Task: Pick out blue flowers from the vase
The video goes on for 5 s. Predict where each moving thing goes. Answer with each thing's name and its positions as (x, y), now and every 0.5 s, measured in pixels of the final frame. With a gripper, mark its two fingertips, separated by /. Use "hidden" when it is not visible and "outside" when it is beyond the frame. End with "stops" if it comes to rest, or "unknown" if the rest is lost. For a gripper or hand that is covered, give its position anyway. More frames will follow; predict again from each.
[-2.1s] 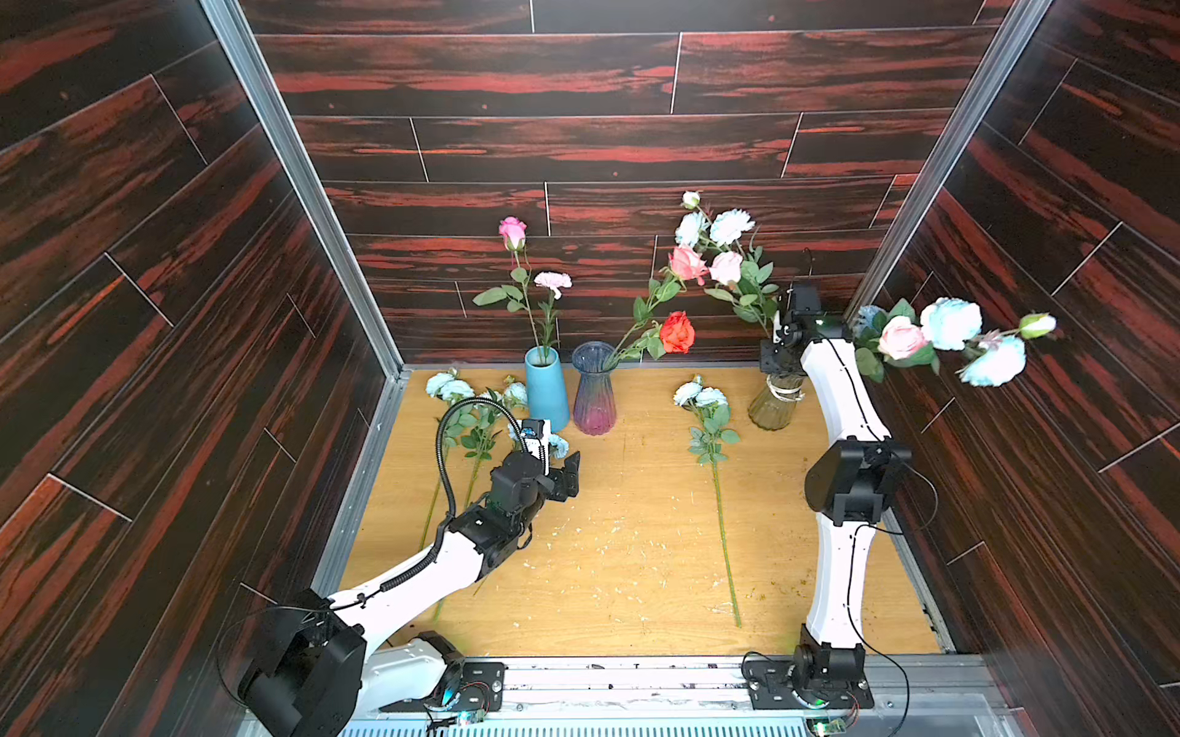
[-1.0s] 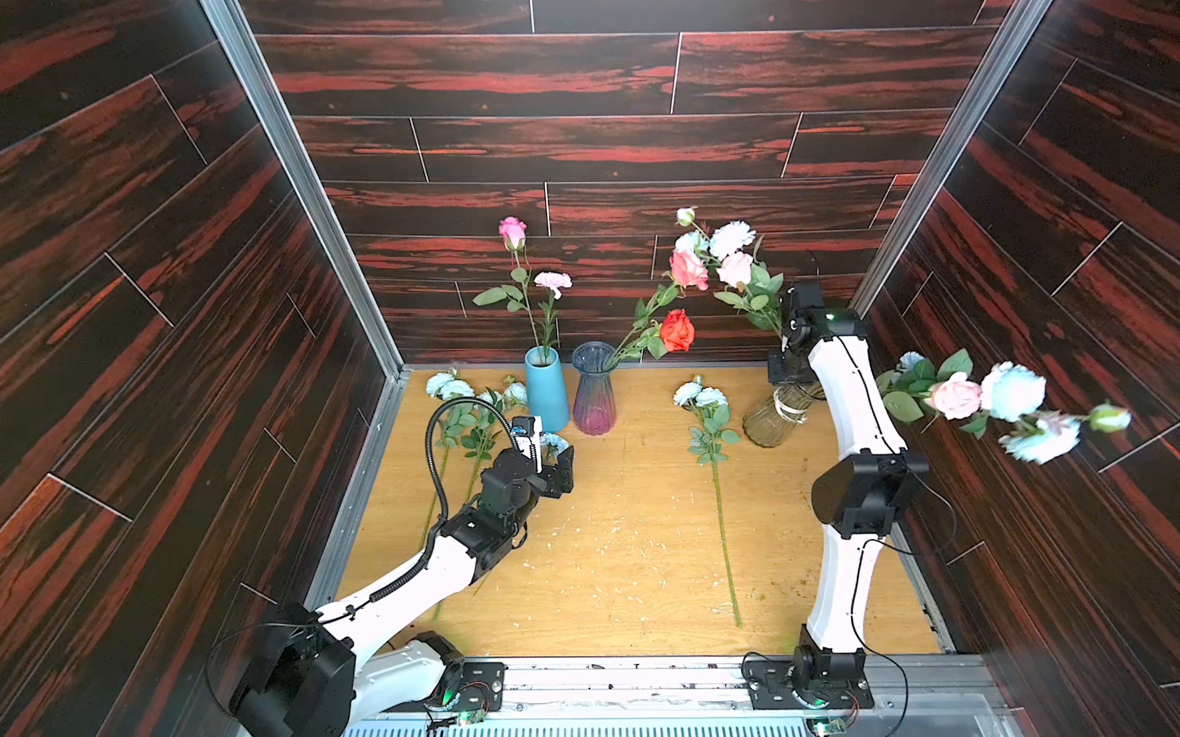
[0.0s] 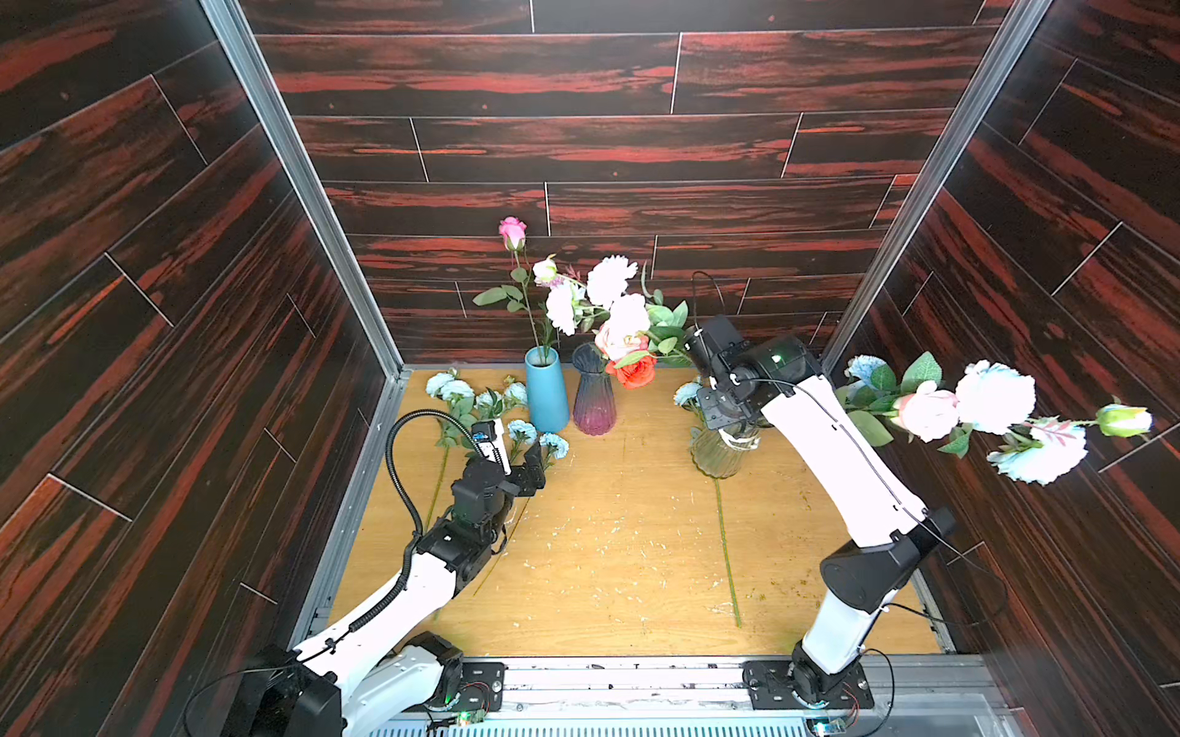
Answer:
clear glass vase: (725, 440) (706, 443) (663, 478) (628, 506) (617, 513) stops
pale blue flower spray with bud: (636, 322) (608, 332) (551, 383) (507, 421) (486, 443) (475, 449) (477, 449) (486, 436) stops
pale blue flower spray with bud: (959, 422) (951, 429) (875, 426) (805, 429) (765, 433) (742, 447) (737, 456) (748, 464) (749, 458) (752, 442) (751, 440)
blue carnation: (817, 398) (803, 398) (746, 420) (695, 439) (670, 448) (656, 456) stops
pale pink rose: (664, 350) (641, 362) (588, 406) (546, 443) (526, 459) (519, 469) (520, 475) stops
pale pink rose: (863, 420) (859, 427) (801, 438) (749, 451) (717, 458) (694, 473) (685, 477) (690, 478) (694, 478) (703, 474) (704, 474)
robot's left gripper: (501, 448)/(538, 445) (502, 449)/(540, 446) (488, 451)/(524, 444) (472, 458)/(507, 447) (470, 459)/(505, 448) (469, 461)/(503, 449) (473, 457)/(507, 448) (495, 453)/(527, 448) (511, 445)/(541, 444) (522, 439)/(549, 440) (528, 437)/(554, 438)
robot's right gripper: (732, 408)/(738, 406) (722, 404)/(728, 401) (672, 448)/(677, 445) (624, 473)/(629, 469) (609, 483)/(614, 480) (592, 494)/(603, 485) (584, 496)/(604, 480) (587, 486)/(610, 470) (582, 474)/(597, 462) (579, 469)/(592, 457) (565, 470)/(576, 459)

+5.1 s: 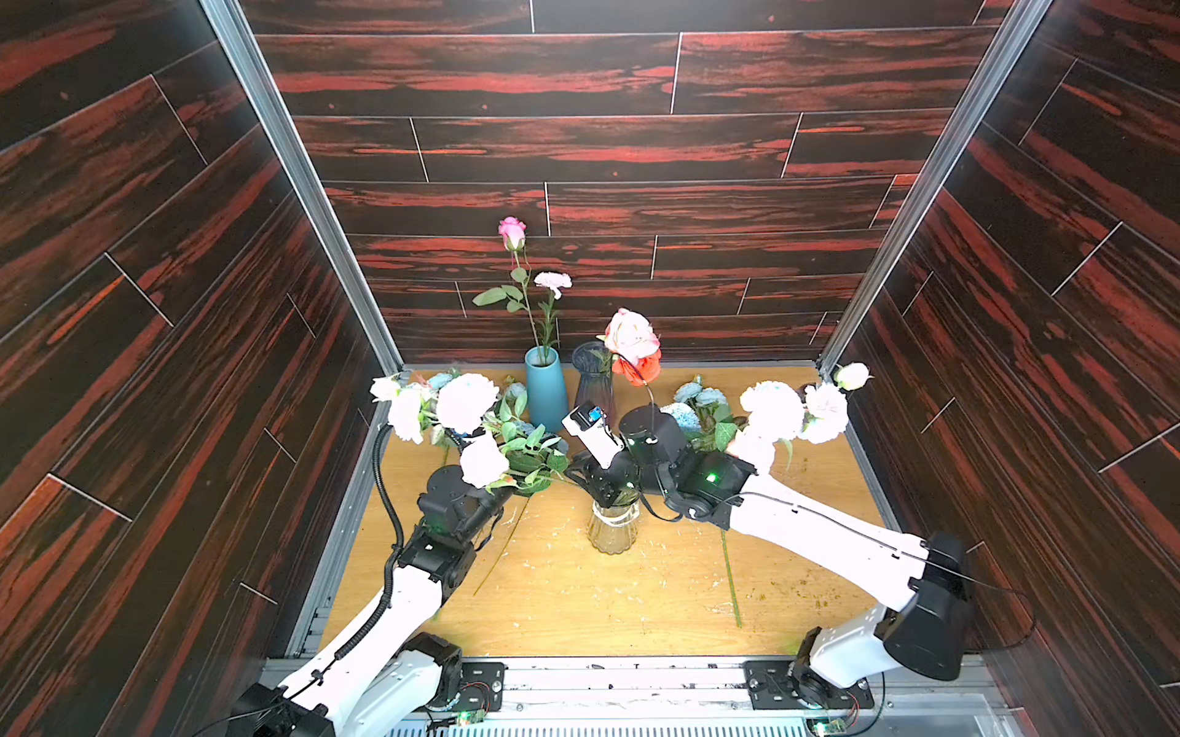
pale blue flower spray with bud: (489, 433) (511, 380) (590, 288) (682, 201) (913, 199) (950, 272) (874, 352) (799, 401) (770, 443) (757, 459) (752, 461)
pale blue flower spray with bud: (750, 440) (714, 407) stops
blue carnation: (655, 457) (627, 453) stops
pale pink rose: (527, 479) (518, 516) (530, 529) (540, 542) stops
pale pink rose: (704, 474) (678, 453) (678, 448) stops
robot's left gripper: (529, 437)/(555, 439) (524, 436)/(551, 436) (510, 437)/(540, 435) stops
robot's right gripper: (564, 470)/(574, 459) (570, 457)/(572, 456) (583, 419)/(584, 418) (648, 360)/(650, 358) (786, 364)/(788, 362) (850, 410)/(853, 410) (837, 427)/(839, 428) (785, 443)/(787, 444) (772, 466)/(774, 466) (757, 482)/(759, 482) (750, 467)/(768, 469)

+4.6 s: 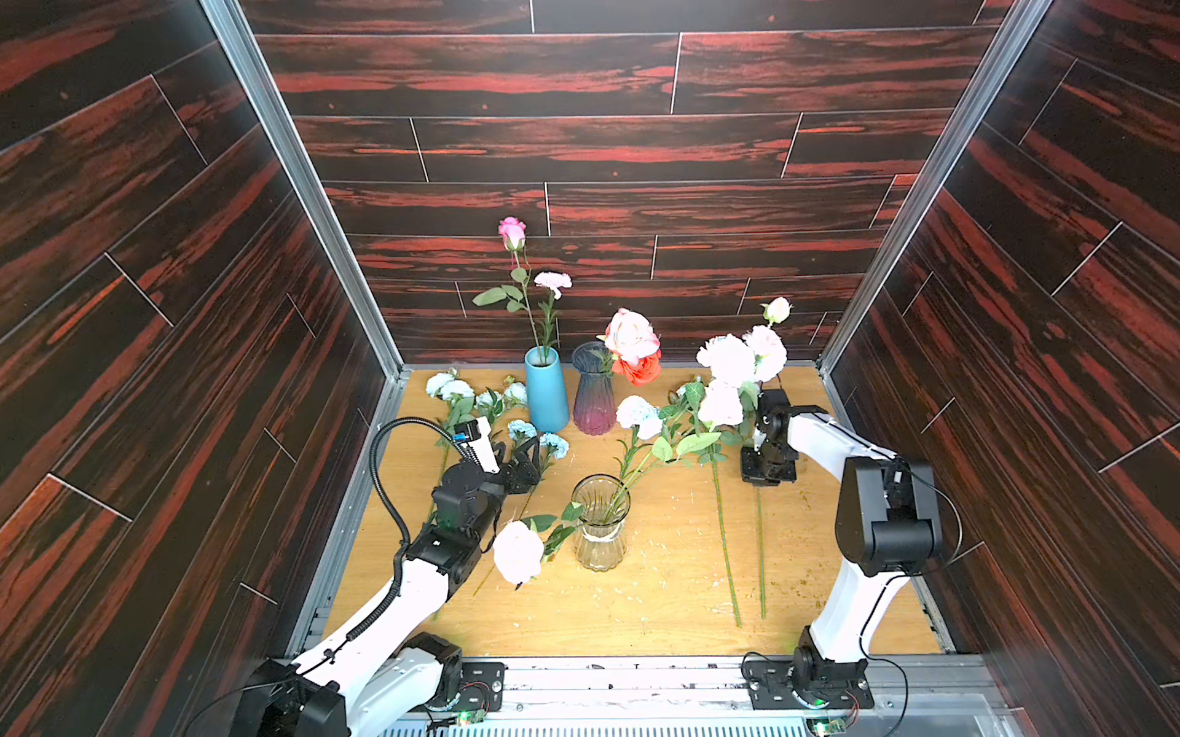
pale blue flower spray with bud: (710, 402) (710, 402) (710, 402) (710, 402) (708, 401) (686, 389) (689, 390) (688, 389) (687, 384) (686, 379) (693, 356)
pale pink rose: (678, 442) (678, 442) (678, 442) (678, 442) (678, 442) (664, 435) (642, 435) (642, 424) (640, 421) stops
robot's left gripper: (504, 444)/(536, 440) (504, 444)/(536, 440) (503, 445)/(535, 440) (506, 445)/(537, 441) (510, 446)/(541, 443) (516, 444)/(546, 443) (528, 443)/(557, 443) stops
robot's right gripper: (755, 484)/(758, 484) (747, 452)/(766, 454) (708, 468)/(721, 466) (649, 496)/(653, 493) (646, 487)/(649, 484) (629, 469)/(633, 466) (609, 480)/(613, 476) (620, 475)/(625, 471) (628, 472)/(636, 467) (625, 464)/(628, 462) (624, 444)/(626, 443)

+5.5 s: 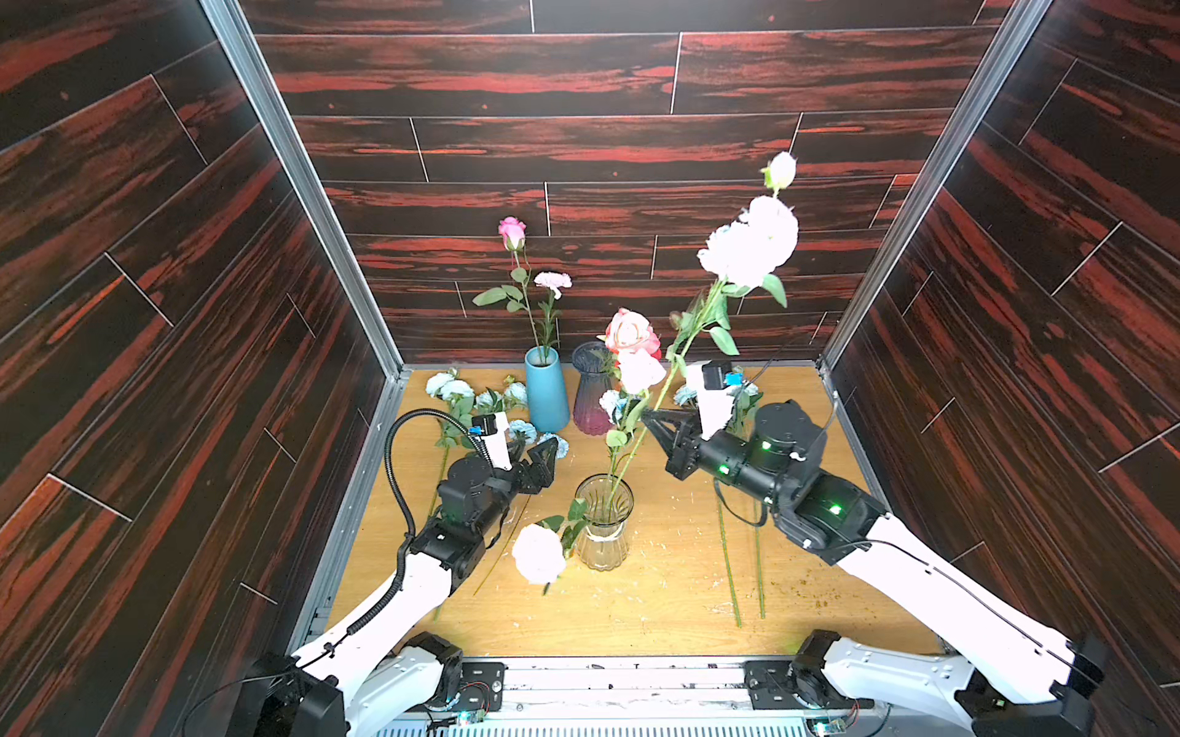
pale blue flower spray with bud: (712, 306) (771, 253) (858, 216) (862, 278) (802, 340) (734, 397) (700, 431) (690, 450) (691, 456) stops
pale pink rose: (627, 416) (651, 406) (661, 397) stops
robot's right gripper: (642, 415)/(644, 414) (673, 388)/(675, 387) (735, 375)/(737, 374) (786, 401)/(789, 401) (755, 439)/(758, 439) (706, 452)/(708, 452) (677, 471)/(679, 471) (679, 480)/(681, 480) (688, 485)/(694, 485) (687, 469)/(699, 469) (684, 491)/(697, 491)

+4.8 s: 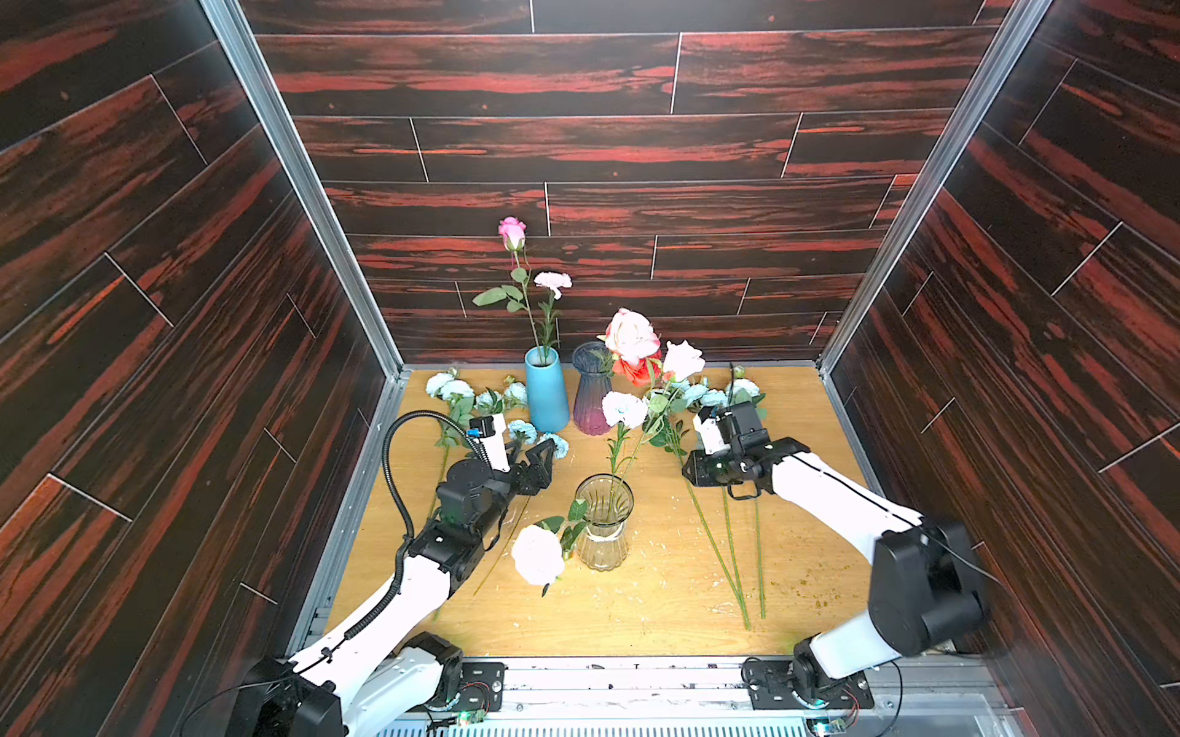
pale blue flower spray with bud: (750, 461) (750, 461) (760, 461) (775, 463) stops
blue carnation: (618, 450) (618, 450) (618, 450) (618, 450) (618, 450) (618, 450) (618, 450) (618, 450) (600, 452) (582, 455) (581, 455)
robot's left gripper: (521, 442)/(552, 442) (522, 442)/(553, 443) (520, 441)/(552, 441) (520, 442)/(552, 443) (537, 443)/(566, 448) (551, 441)/(575, 449) (562, 444)/(584, 455) stops
robot's right gripper: (683, 472)/(695, 472) (685, 496)/(693, 496) (685, 487)/(686, 487) (670, 466)/(683, 466) (663, 475)/(672, 471) (633, 504)/(640, 499) (608, 481)/(616, 477) (602, 470)/(621, 464) (582, 474)/(598, 467) (585, 485)/(599, 478) (585, 492)/(595, 486)

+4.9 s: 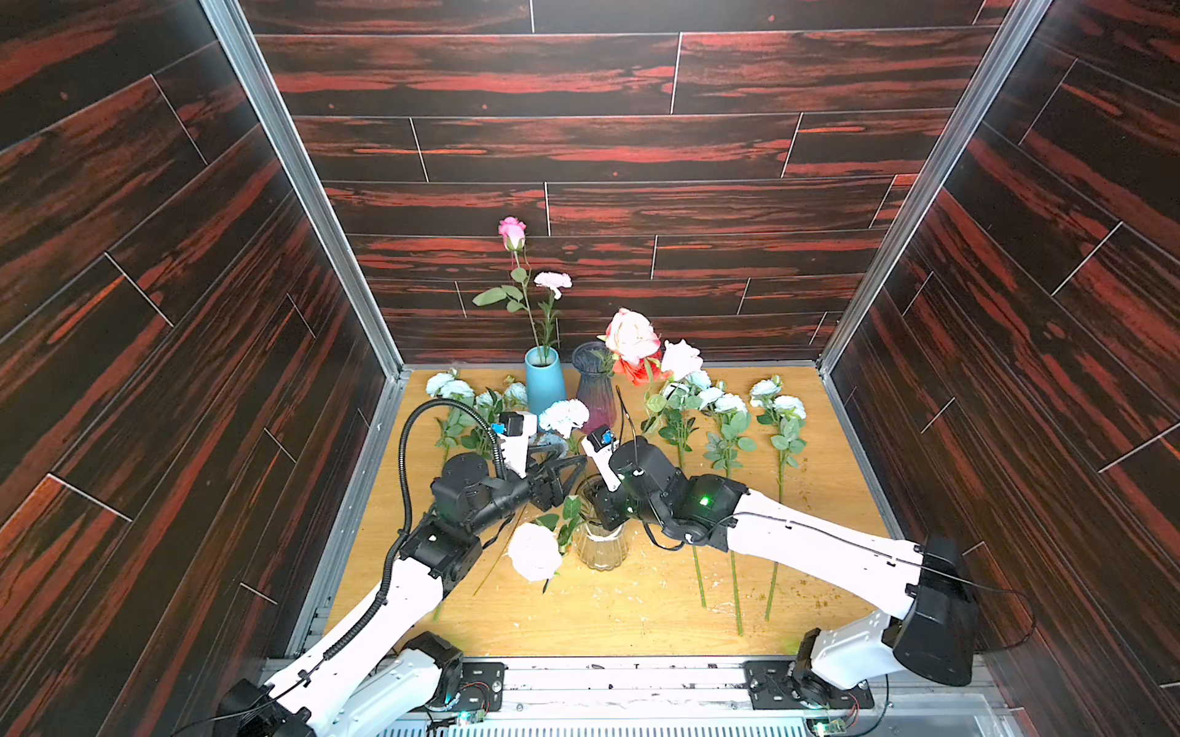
blue carnation: (581, 455) (580, 452) (584, 446) (596, 421) (608, 372) (645, 357) (713, 396) (764, 433) (746, 462) (743, 471) (743, 472)
pale pink rose: (551, 540) (565, 542) (575, 542) stops
robot's left gripper: (563, 447)/(585, 458) (566, 447)/(588, 457) (564, 444)/(591, 457) (562, 439)/(592, 459) (538, 435)/(574, 453) (527, 438)/(567, 448) stops
robot's right gripper: (586, 493)/(596, 486) (587, 486)/(588, 485) (597, 478)/(598, 477) (604, 465)/(604, 464) (611, 414)/(612, 413) (635, 377)/(636, 376) (702, 363)/(703, 363) (774, 371)/(775, 371) (779, 403)/(780, 403) (763, 451)/(772, 455) (742, 463)/(752, 470)

